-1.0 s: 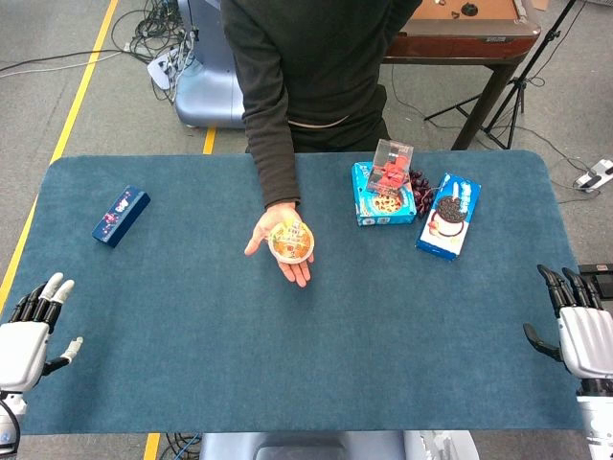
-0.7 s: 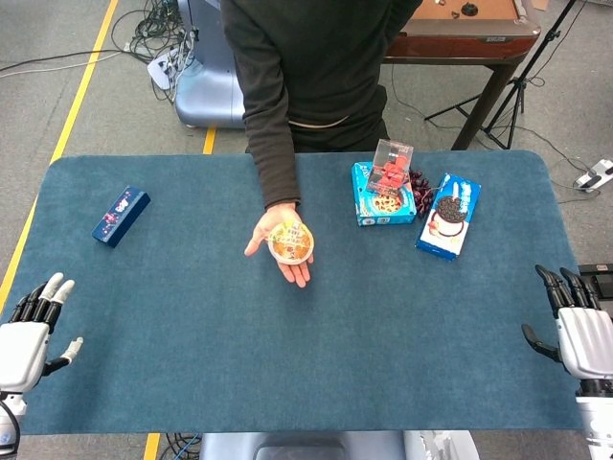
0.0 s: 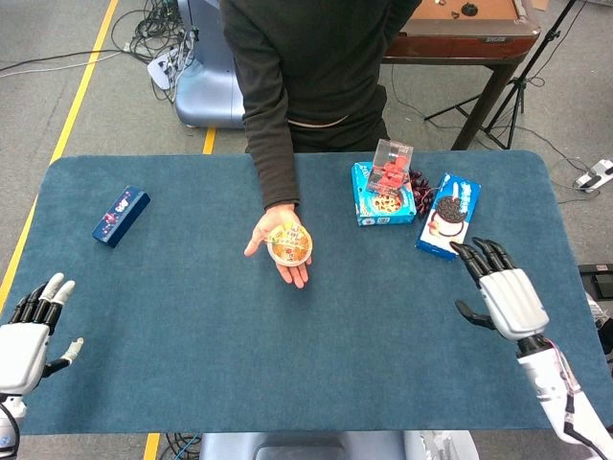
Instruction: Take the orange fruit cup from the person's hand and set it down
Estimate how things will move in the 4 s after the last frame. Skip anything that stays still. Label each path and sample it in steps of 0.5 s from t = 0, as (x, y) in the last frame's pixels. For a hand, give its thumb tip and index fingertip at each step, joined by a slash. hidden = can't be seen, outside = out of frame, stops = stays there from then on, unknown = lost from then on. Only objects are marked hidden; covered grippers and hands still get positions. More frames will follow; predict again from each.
orange fruit cup: (289, 244) (289, 244) (290, 246) (288, 247) (284, 248) (292, 242) (353, 237) (383, 255) (386, 260)
left robot hand: (81, 340)/(73, 283) (78, 342)/(68, 285) (73, 344)/(62, 286) (68, 346)/(57, 287) (64, 346)/(53, 287) (64, 346)/(52, 287) (67, 345)/(56, 287) (73, 346)/(63, 288) (74, 347)/(64, 289)
right robot hand: (457, 302)/(451, 243) (374, 285)/(353, 225) (315, 280)/(288, 225) (300, 273)/(272, 218) (287, 271)/(262, 224) (295, 265)/(271, 223) (352, 260)/(332, 217) (383, 276)/(366, 237) (384, 281)/(367, 236)

